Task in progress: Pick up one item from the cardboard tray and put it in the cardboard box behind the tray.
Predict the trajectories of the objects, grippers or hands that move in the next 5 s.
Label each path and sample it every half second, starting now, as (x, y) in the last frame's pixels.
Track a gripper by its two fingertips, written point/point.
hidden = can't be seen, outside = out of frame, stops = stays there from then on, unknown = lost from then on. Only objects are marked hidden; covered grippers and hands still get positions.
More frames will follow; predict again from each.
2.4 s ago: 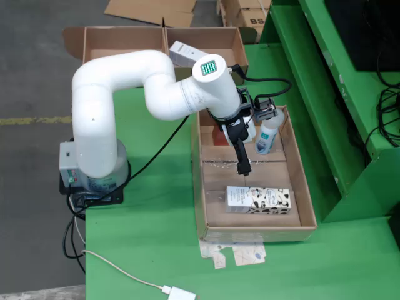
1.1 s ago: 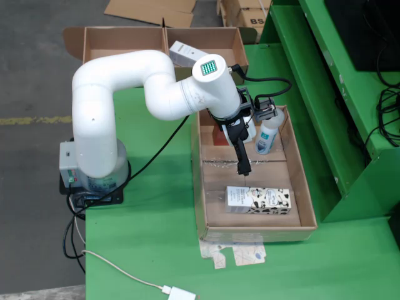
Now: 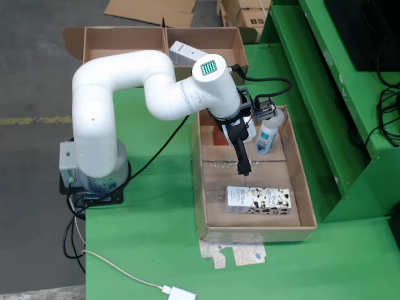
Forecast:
black two-finger gripper: (246, 174)/(227, 124) (246, 174)/(227, 124) (246, 174)/(227, 124) (245, 171)/(226, 121) (243, 162)/(222, 116) (244, 144)/(218, 103) (243, 131)/(214, 95) (241, 125)/(211, 90) (241, 119)/(210, 86) (244, 117)/(213, 84) (240, 133)/(210, 99)

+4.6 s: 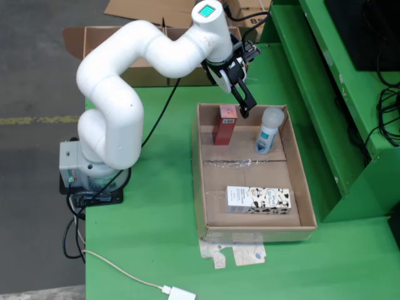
black two-finger gripper: (245, 117)/(214, 84) (239, 137)/(209, 103) (241, 141)/(211, 109) (250, 129)/(220, 97) (259, 118)/(228, 85) (266, 109)/(236, 76) (266, 109)/(236, 76) (264, 113)/(235, 79) (261, 119)/(232, 84) (259, 127)/(232, 91) (258, 130)/(231, 92)

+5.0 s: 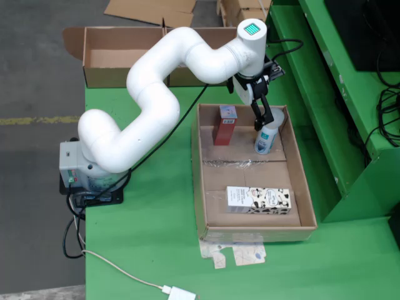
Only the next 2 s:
black two-finger gripper: (258, 130)/(231, 92) (263, 121)/(237, 83) (256, 131)/(231, 92) (251, 139)/(226, 101) (251, 139)/(227, 101)

